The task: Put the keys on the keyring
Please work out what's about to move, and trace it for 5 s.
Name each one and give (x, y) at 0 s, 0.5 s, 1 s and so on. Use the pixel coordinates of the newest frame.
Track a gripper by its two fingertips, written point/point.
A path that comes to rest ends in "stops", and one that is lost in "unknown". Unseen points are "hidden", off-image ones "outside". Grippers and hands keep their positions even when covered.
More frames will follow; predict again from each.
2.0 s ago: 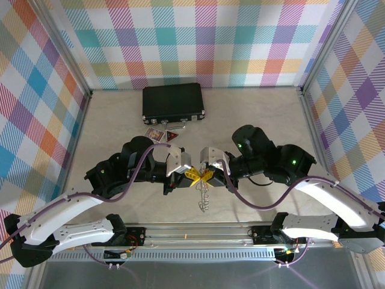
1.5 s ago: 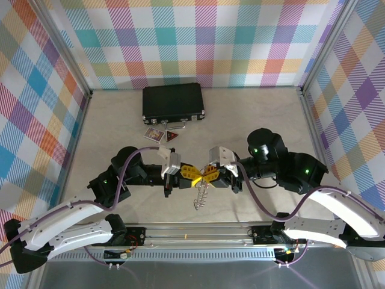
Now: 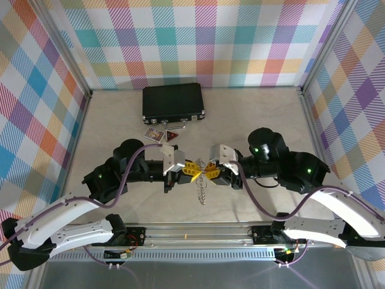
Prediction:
robot's right gripper: (205, 175)/(206, 171) (205, 175)/(205, 173) (205, 174)/(205, 174) (205, 176)/(205, 176) (204, 176)/(204, 175) (208, 173)/(208, 171) (209, 174)/(209, 173) (208, 175)/(208, 173) (212, 182)/(212, 175) (206, 182)/(207, 176) (204, 179)/(204, 178)

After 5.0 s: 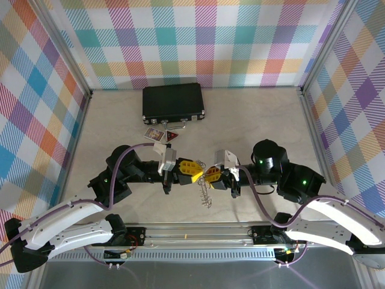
metal disc with keyrings: (203, 184) (205, 187) (202, 187) (202, 187) (200, 180) (197, 160) (203, 142) (198, 133) (193, 134) (194, 139) (196, 146)
key with red tag: (208, 175) (209, 175) (209, 174) (209, 174) (205, 170) (204, 153) (208, 140) (201, 129) (198, 129) (200, 140) (204, 154)
robot's left gripper: (202, 171)/(202, 172) (203, 175)/(203, 175) (202, 176)/(202, 177) (201, 176)/(201, 177) (192, 167)/(196, 177) (175, 154)/(191, 173) (172, 154)/(189, 171) stops
robot's right gripper: (204, 179)/(204, 178) (206, 179)/(206, 178) (207, 178)/(207, 177) (208, 178)/(208, 178) (203, 173)/(203, 172) (202, 152)/(202, 152) (202, 136)/(202, 136) (195, 126)/(196, 126) (192, 128)/(192, 128) (195, 138)/(195, 138) (200, 155)/(200, 155)

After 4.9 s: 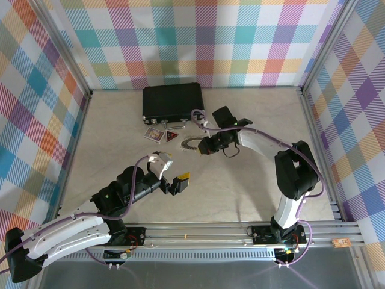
metal disc with keyrings: (196, 144) (197, 155) (200, 159) stops
key with red tag: (203, 151) (207, 169) (212, 178) (211, 180) (210, 182) stops
robot's left gripper: (172, 156)/(189, 173) (171, 156)/(189, 172) (172, 155)/(190, 171) (173, 154)/(191, 170) (174, 153)/(191, 168) (166, 150)/(186, 159) (137, 145)/(160, 143) (124, 147)/(148, 145) (115, 151)/(137, 147) (113, 148)/(135, 144) (114, 144)/(135, 140)
robot's right gripper: (199, 151)/(200, 151) (204, 170)/(205, 170) (209, 179)/(209, 179) (210, 185)/(211, 185) (209, 186)/(212, 186) (209, 178)/(219, 177) (224, 159)/(242, 156) (250, 149)/(272, 149) (257, 153)/(280, 155) (254, 153)/(276, 152) (257, 142)/(278, 142)

